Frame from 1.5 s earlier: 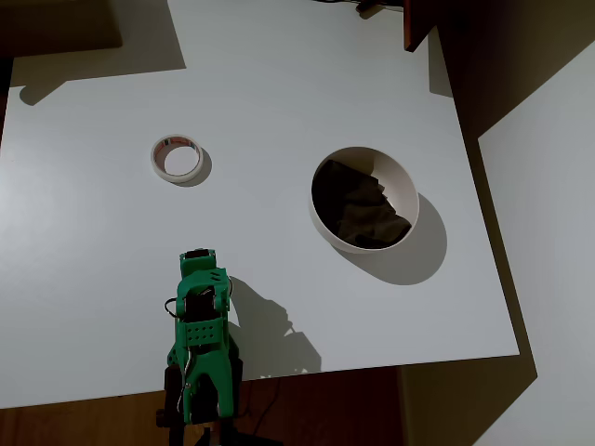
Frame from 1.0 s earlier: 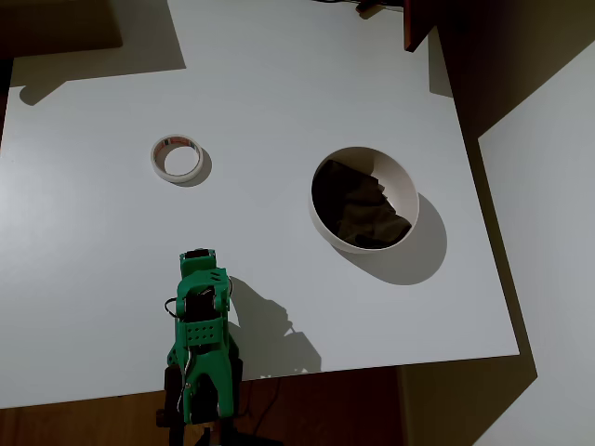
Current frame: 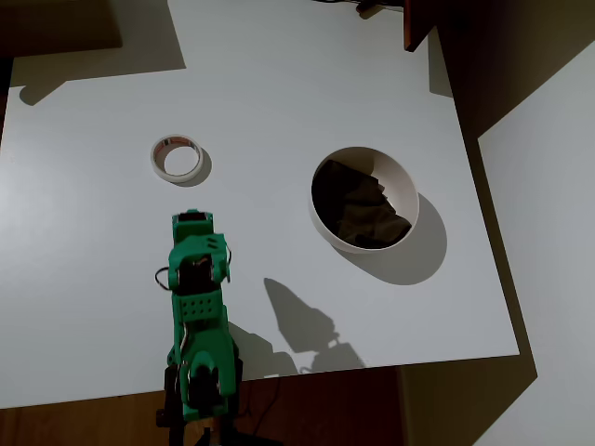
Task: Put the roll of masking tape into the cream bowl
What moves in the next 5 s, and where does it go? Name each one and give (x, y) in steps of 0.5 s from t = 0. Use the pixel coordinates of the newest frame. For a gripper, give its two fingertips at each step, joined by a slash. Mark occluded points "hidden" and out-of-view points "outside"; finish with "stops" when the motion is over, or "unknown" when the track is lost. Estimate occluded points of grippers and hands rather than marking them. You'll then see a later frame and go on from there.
roll of masking tape: (177, 158) (177, 158) (177, 158) (177, 158) (177, 158) (177, 158) (174, 159) (170, 161) (165, 164) (151, 125) (243, 117)
gripper: (195, 213)/(195, 213) (193, 176)/(193, 176) (178, 170)/(175, 136) (194, 174)/(194, 147) (187, 173)/(187, 146) (180, 182)/(180, 155) (175, 192)/(174, 166) (171, 188)/(171, 185) (166, 189)/(166, 186) (159, 155)/(158, 150) (233, 139)/(234, 135)

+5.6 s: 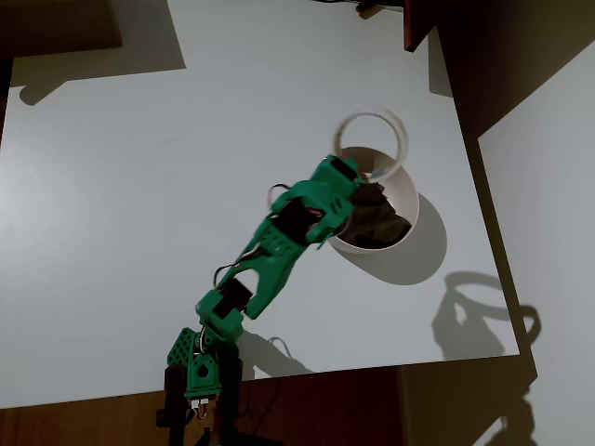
roll of masking tape: (371, 143) (376, 172) (369, 189) (371, 198) (363, 204) stops
gripper: (352, 168)/(355, 165) (359, 190)/(362, 188) (354, 209)/(357, 207) (358, 213)/(364, 208) (358, 211)/(368, 201) (360, 189)/(360, 189) (327, 154)/(327, 154) (230, 155)/(230, 155) (191, 200)/(191, 200) (194, 224)/(194, 224) (193, 246)/(193, 246)

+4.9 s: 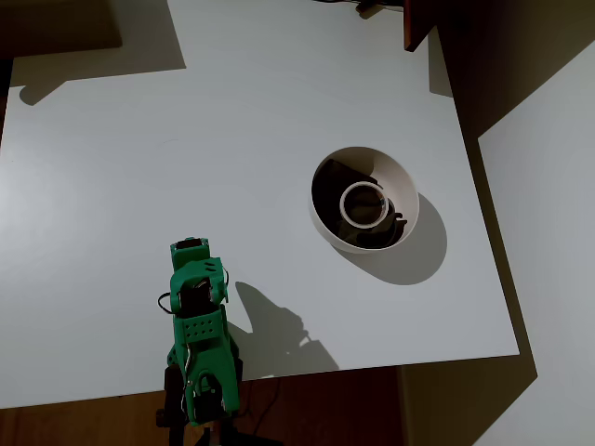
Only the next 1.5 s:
gripper: (192, 243)/(192, 243) (196, 254)/(196, 254) (197, 262)/(197, 262) (199, 264)/(199, 264)

